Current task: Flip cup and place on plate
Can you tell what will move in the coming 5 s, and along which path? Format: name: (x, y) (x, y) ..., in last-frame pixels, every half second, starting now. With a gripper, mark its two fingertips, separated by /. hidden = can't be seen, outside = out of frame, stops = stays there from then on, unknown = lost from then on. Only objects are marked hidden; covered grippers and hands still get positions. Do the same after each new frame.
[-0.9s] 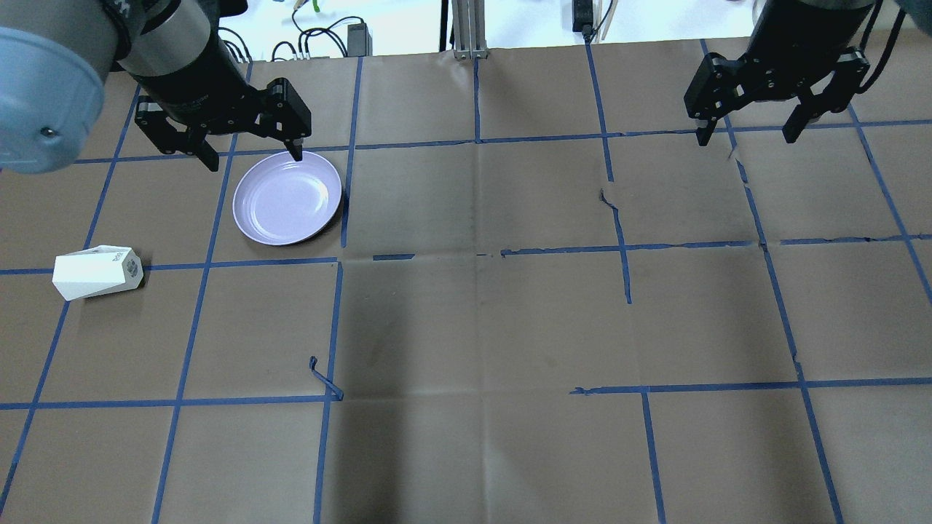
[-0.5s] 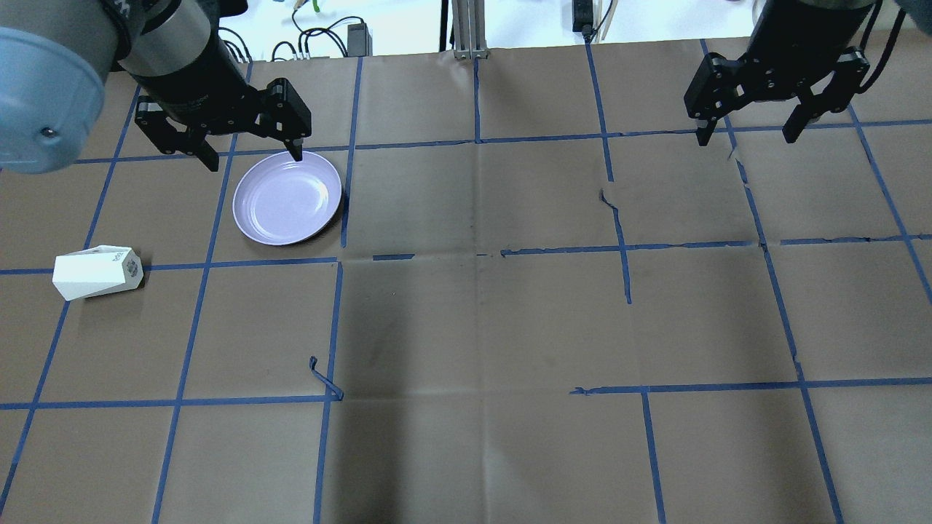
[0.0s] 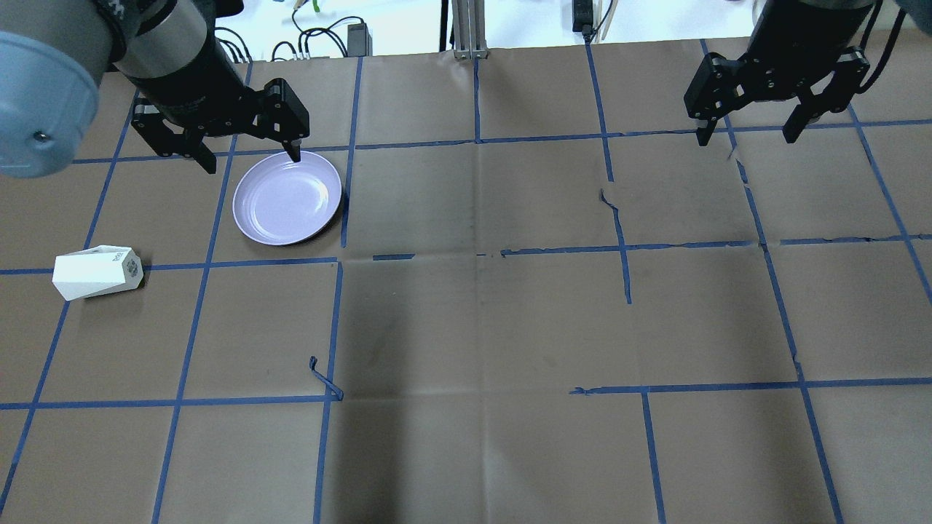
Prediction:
white faceted cup: (98, 272) (98, 272) (98, 272) (98, 272) (98, 272) (98, 272) (98, 272) (98, 272) (97, 271) (91, 259) (66, 213)
robot's left gripper: (218, 164)/(294, 154) (150, 153)/(223, 142) outside/(24, 174) outside outside outside (38, 269)/(29, 250) (70, 273)/(53, 255) (81, 268)/(70, 257) (72, 248)/(71, 247) (31, 202)/(30, 201)

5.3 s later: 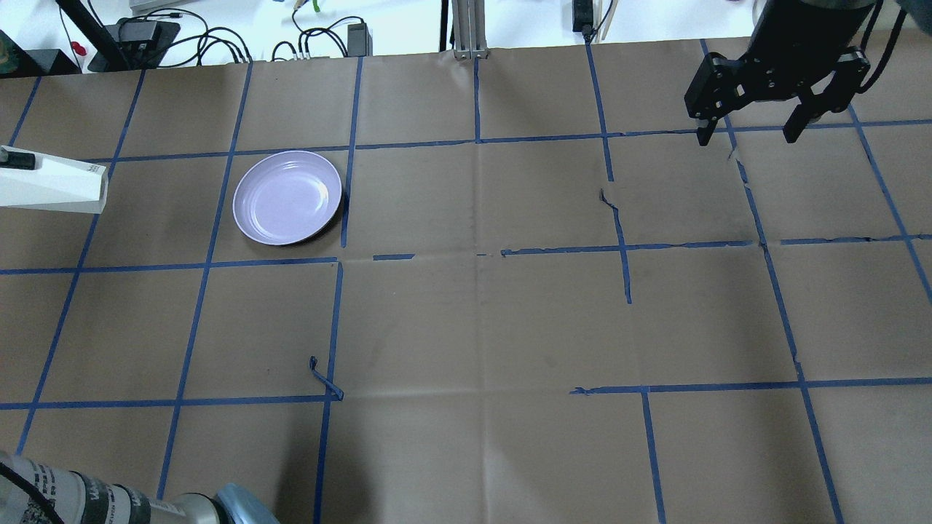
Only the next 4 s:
white faceted cup: (49, 180) (117, 148) (200, 140) (254, 172) (263, 185) (271, 196) stops
robot's left gripper: (34, 165)/(33, 164) (116, 126)/(117, 125) (227, 120)/(229, 120) (278, 169)/(280, 169) (290, 194)/(294, 194) (275, 190)/(301, 193) (236, 160)/(294, 164) (261, 159)/(328, 157) (248, 170)/(320, 168)

